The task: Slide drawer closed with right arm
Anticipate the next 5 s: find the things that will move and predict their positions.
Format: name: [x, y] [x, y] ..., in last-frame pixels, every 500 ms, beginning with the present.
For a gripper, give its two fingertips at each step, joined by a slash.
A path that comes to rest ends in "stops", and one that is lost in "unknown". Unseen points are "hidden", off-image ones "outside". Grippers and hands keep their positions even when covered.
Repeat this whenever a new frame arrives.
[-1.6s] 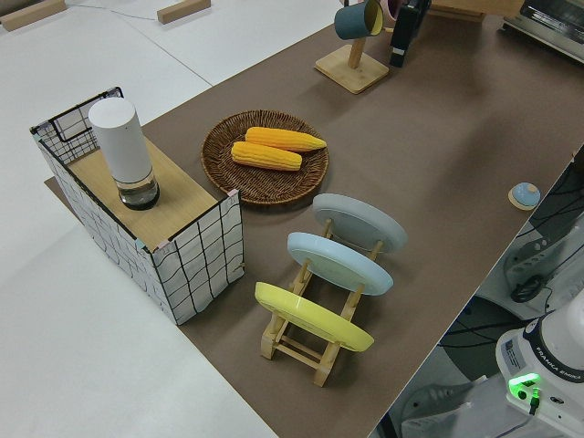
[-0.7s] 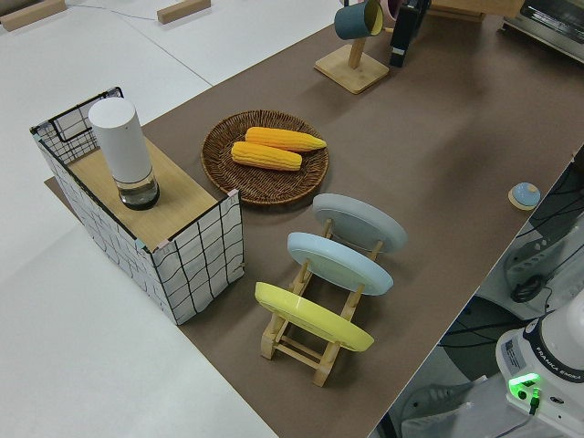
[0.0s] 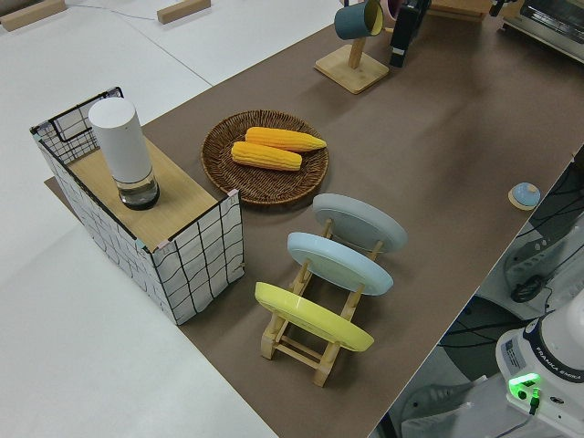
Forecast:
right gripper: [491, 14]/[495, 16] [483, 14]/[487, 16] [475, 14]/[479, 16] outside outside outside outside outside outside outside outside

